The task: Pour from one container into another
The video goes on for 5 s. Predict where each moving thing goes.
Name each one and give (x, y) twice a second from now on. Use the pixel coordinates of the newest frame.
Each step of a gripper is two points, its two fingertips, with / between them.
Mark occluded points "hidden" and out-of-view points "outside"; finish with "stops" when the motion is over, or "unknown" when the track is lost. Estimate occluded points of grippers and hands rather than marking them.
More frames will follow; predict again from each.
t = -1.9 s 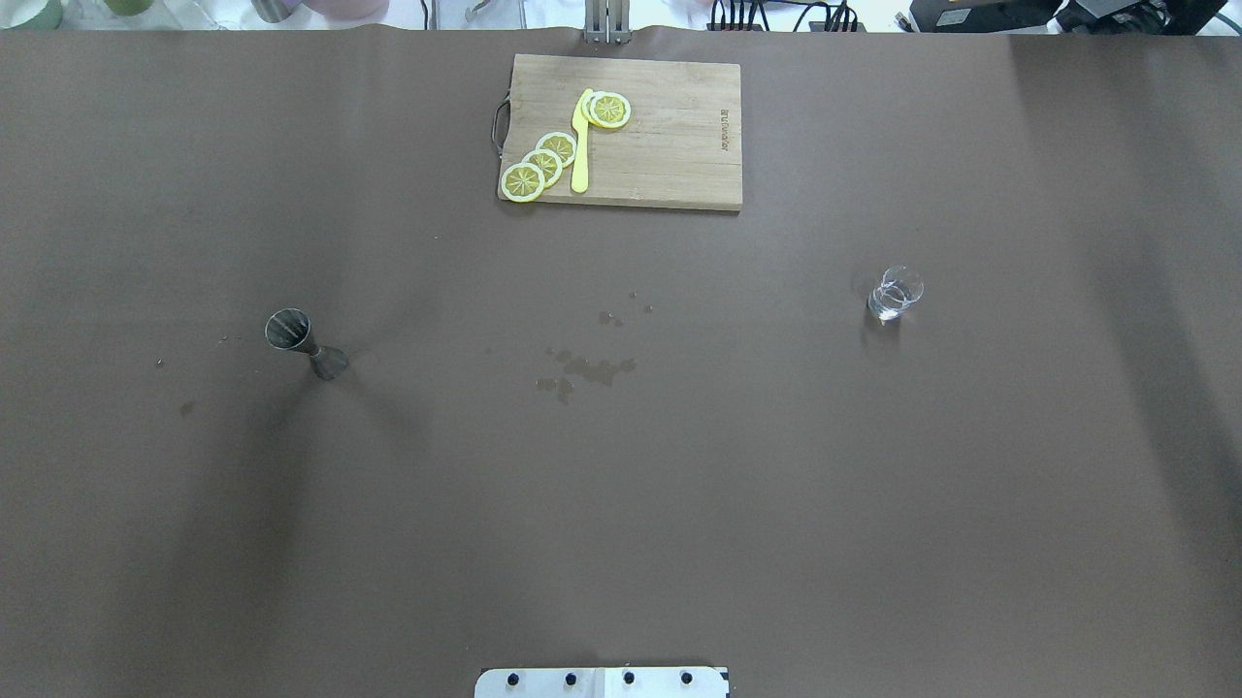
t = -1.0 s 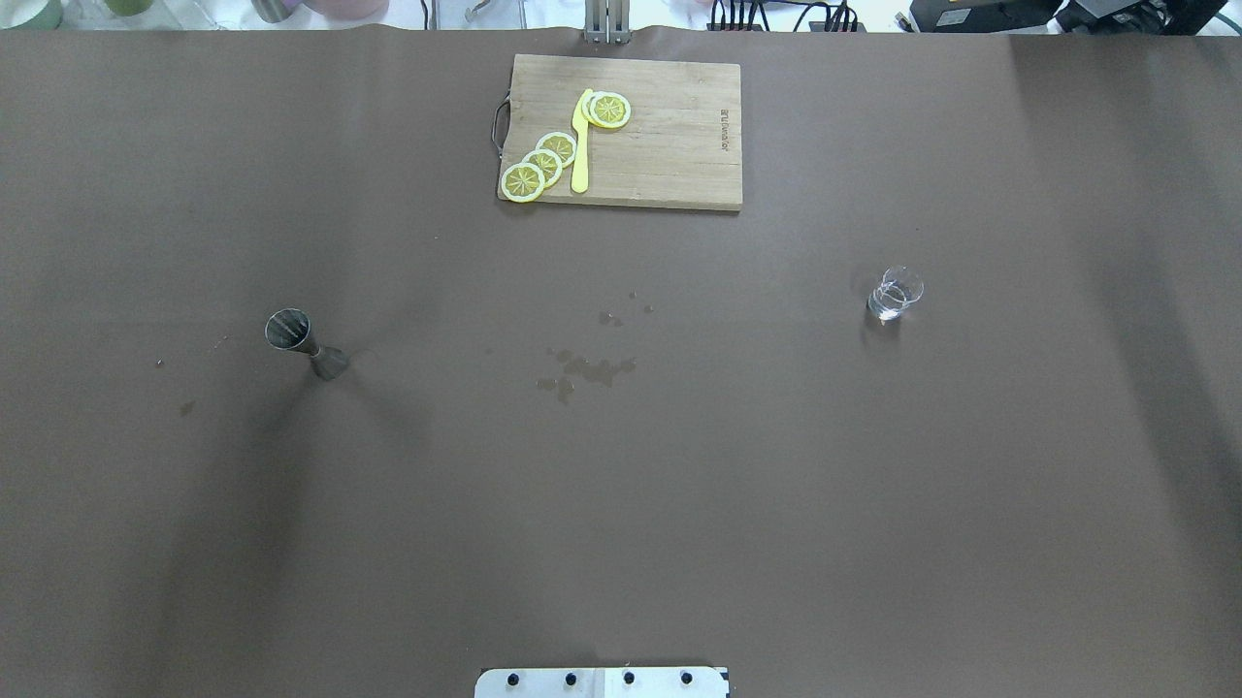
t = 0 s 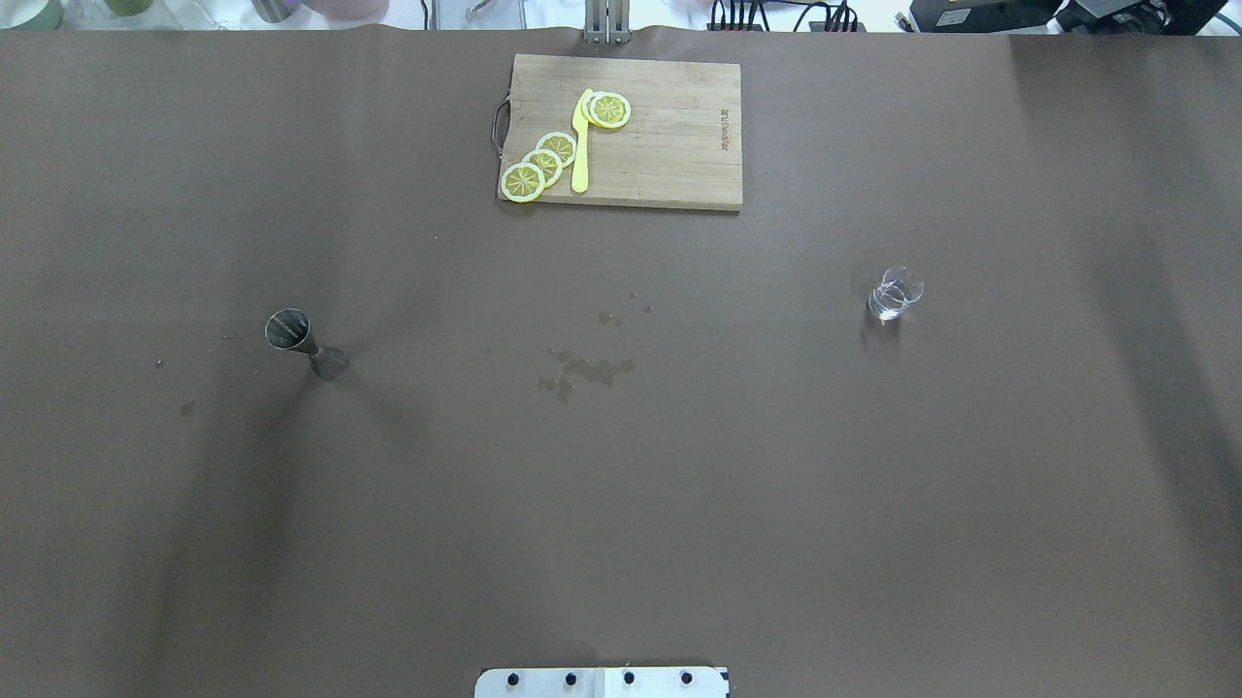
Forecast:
robot's right gripper: outside outside outside outside outside (1139, 215)/(1200, 184) (1090, 225)/(1139, 186) (1034, 245)/(1066, 193) (1005, 279)/(1024, 220) (987, 309)/(995, 247) (1011, 315)/(1016, 256)

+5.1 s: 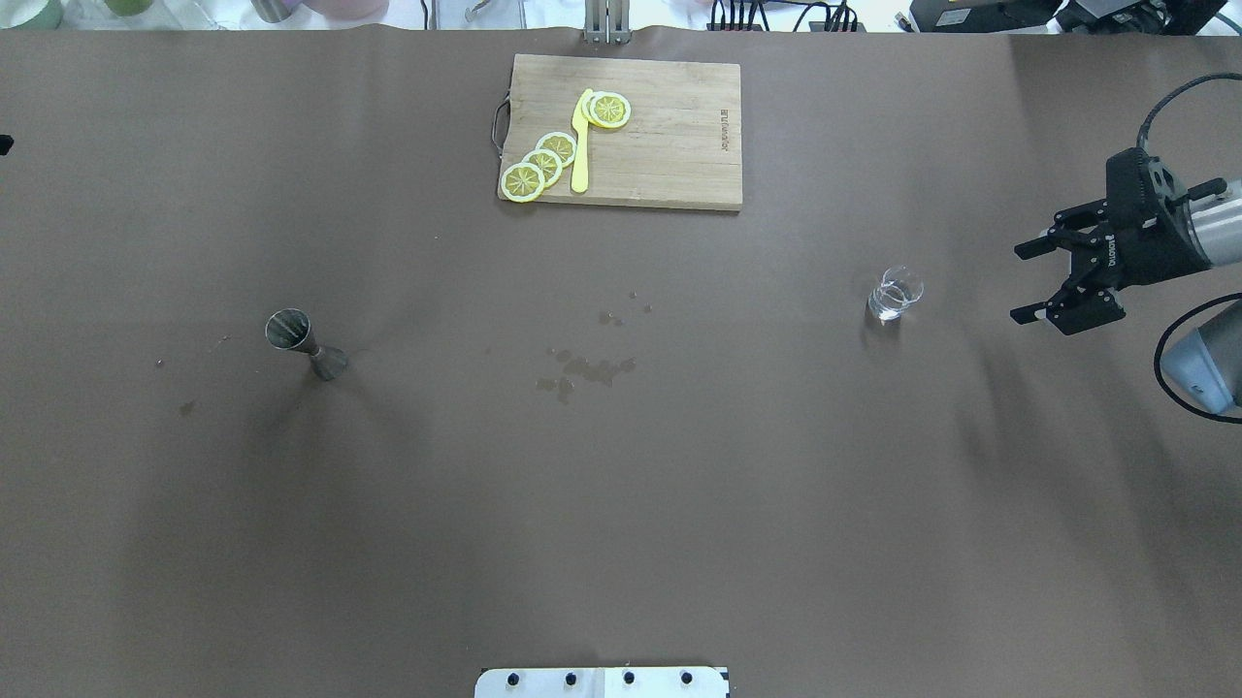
robot's left gripper: outside/(9, 146) (75, 102)/(122, 181) (107, 185)/(163, 255) (70, 212)/(136, 282) (72, 214)/(137, 286) (87, 227)/(152, 297) (140, 290)/(204, 349) (172, 366)/(243, 410) (175, 399)/(251, 428) (206, 406)/(282, 420) (214, 401)/(286, 407)
robot's right gripper: (1011, 314)/(1015, 254) (991, 286)/(996, 225) (967, 301)/(968, 237) (962, 318)/(961, 254) (932, 317)/(931, 255) (910, 322)/(909, 260) (901, 327)/(900, 265) (894, 325)/(895, 265) (883, 329)/(884, 269) (881, 329)/(882, 273) (876, 322)/(876, 282)

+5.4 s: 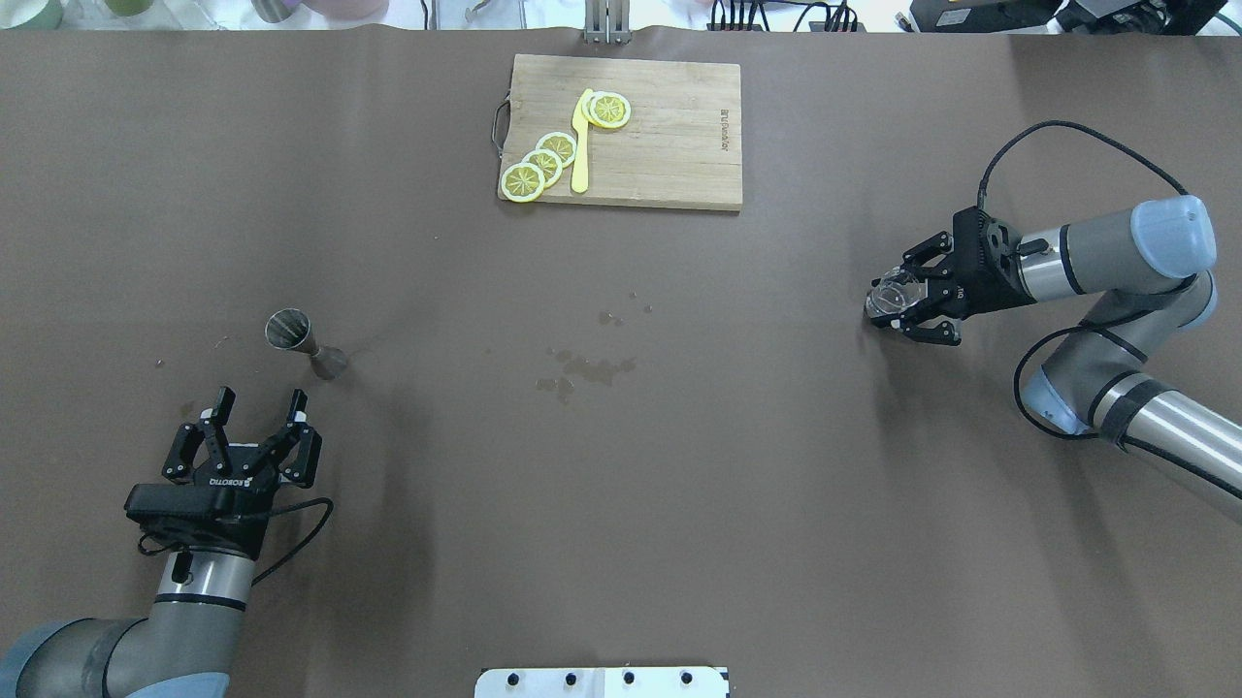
steel jigger: (307, 343) (307, 343) (307, 343) (307, 343) (306, 342) (306, 331) (326, 317) (413, 261) (467, 224) (535, 189) (563, 180)
small clear glass cup: (893, 295) (899, 287) (920, 252) (925, 222) (927, 194) (920, 166) (920, 151) (909, 131) (899, 120) (876, 140) (857, 164)
robot's left gripper: (233, 389)/(300, 392) (252, 362)/(316, 360) (264, 338)/(325, 334) (281, 329)/(335, 325) (300, 324)/(329, 322) (308, 317)/(326, 315) (351, 296)/(368, 296) (424, 249)/(442, 251) (479, 212)/(496, 218) (541, 174)/(558, 182) (558, 180)/(574, 189)
robot's right gripper: (873, 319)/(874, 286) (882, 307)/(882, 274) (897, 280)/(897, 247) (906, 239)/(907, 204) (899, 226)/(900, 191) (891, 198)/(893, 162) (891, 180)/(894, 144) (879, 169)/(884, 132) (865, 159)/(871, 119) (846, 183)/(851, 142) (827, 223)/(830, 181)

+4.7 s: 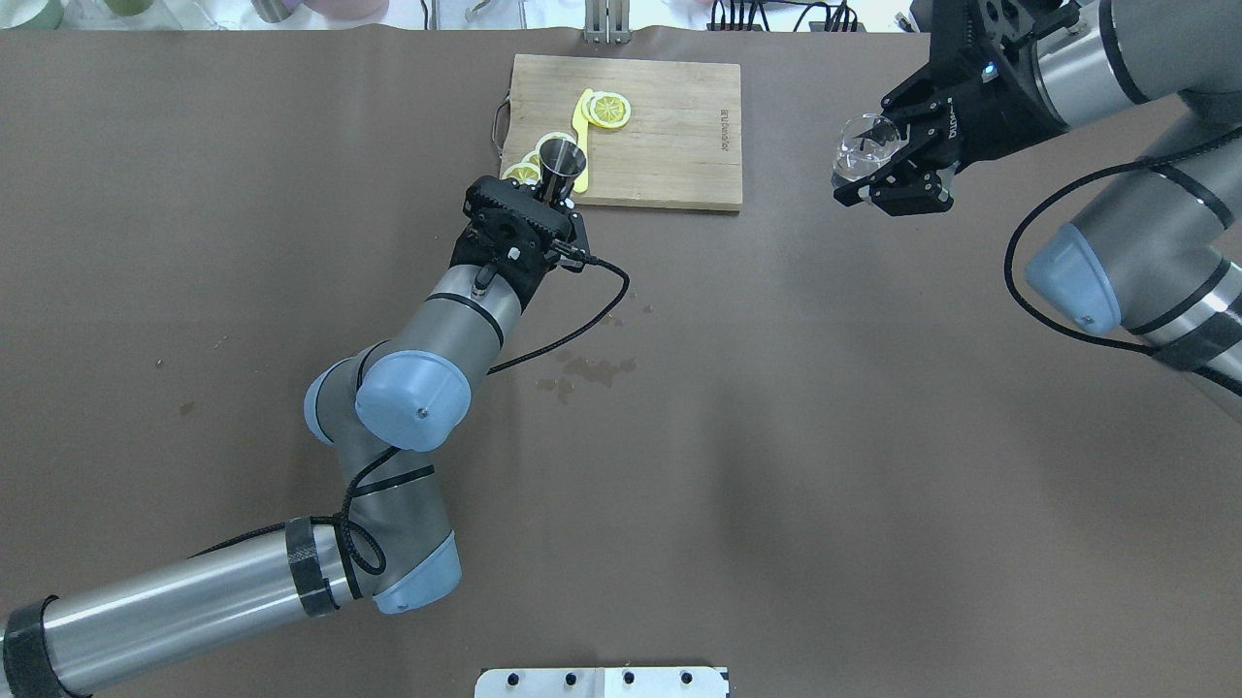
steel jigger: (561, 176) (564, 182) (562, 204) (557, 211) (579, 219) (600, 227) (614, 237) (627, 246) (635, 254) (640, 261) (642, 265)
small clear glass cup: (867, 149) (852, 172) (825, 173) (779, 135) (757, 125) (736, 118) (717, 145) (697, 171) (697, 194) (710, 214) (716, 227)
robot's left gripper: (553, 175)/(569, 184) (558, 183)/(573, 192) (556, 203)/(571, 212) (553, 210)/(569, 219) (579, 208)/(594, 218) (612, 228)/(626, 240) (630, 236)/(645, 248) (629, 239)/(644, 251) (634, 252)/(648, 264) stops
robot's right gripper: (838, 197)/(842, 156) (827, 231)/(829, 189) (813, 221)/(809, 178) (771, 181)/(766, 140) (750, 169)/(744, 128) (719, 162)/(713, 122) (703, 178)/(697, 138) (690, 215)/(681, 172) (711, 253)/(701, 211) (730, 273)/(720, 233) (734, 275)/(724, 236)

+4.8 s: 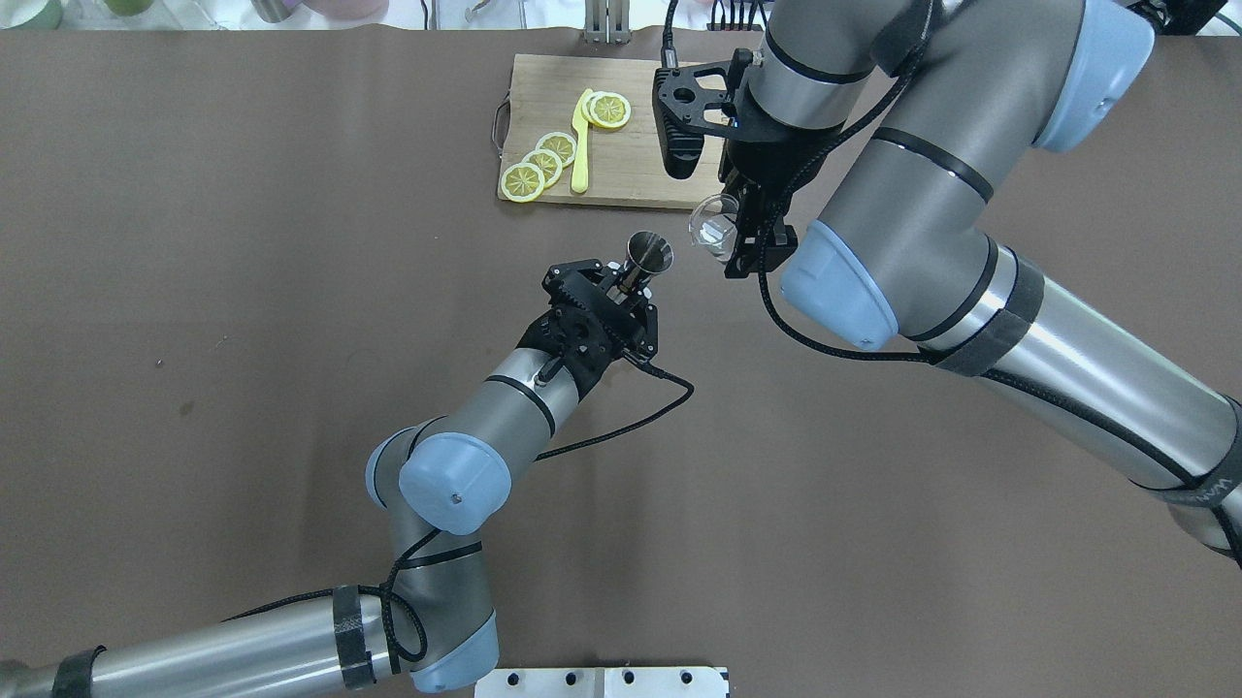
robot's right gripper: (734, 274)/(724, 234) (729, 279)/(719, 241) (731, 283)/(723, 245) (722, 273)/(715, 236) (712, 262)/(707, 226) (726, 260)/(722, 224) (727, 249)/(724, 212) (720, 247)/(719, 209) (713, 266)/(712, 226) (714, 283)/(712, 243) (722, 292)/(720, 253)

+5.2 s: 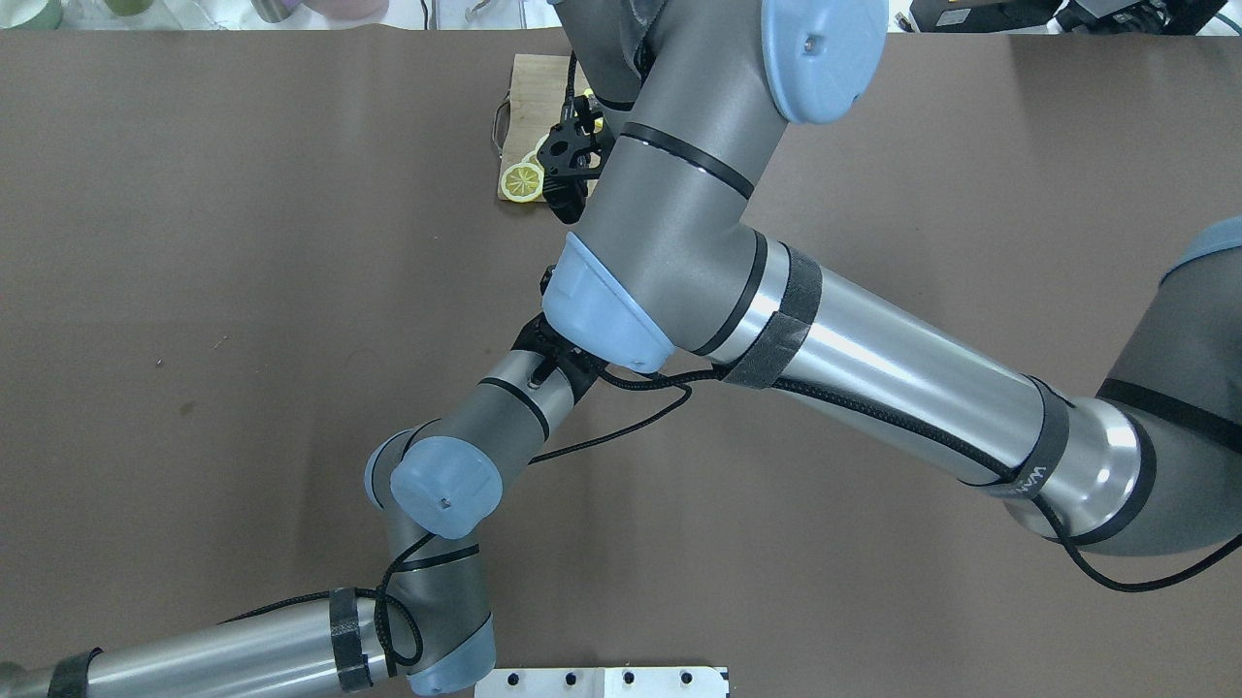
steel jigger: hidden hidden (641, 277) (623, 279) (586, 280) (505, 268) (391, 269) (266, 290) (201, 307) (191, 312) (170, 310)
small clear glass cup: hidden hidden hidden (759, 182) (795, 172) (834, 174) (868, 189) (903, 205) (928, 225) (939, 236) (941, 276)
robot's left gripper: (639, 258)/(653, 270) (643, 267)/(658, 279) (640, 270)/(655, 282) (622, 271)/(637, 283) (593, 272)/(608, 283) (521, 249)/(536, 260) (410, 252)/(426, 263) (269, 281)/(286, 291) (211, 296)/(229, 304) (188, 299)/(208, 305) (177, 302)/(196, 304)
robot's right gripper: (724, 292)/(721, 253) (723, 282)/(720, 241) (737, 272)/(733, 231) (768, 240)/(763, 197) (809, 216)/(803, 171) (837, 218)/(833, 174) (858, 236)/(856, 193) (886, 246)/(888, 203) (903, 258)/(909, 218) (912, 271)/(920, 235) (915, 306)/(920, 270)

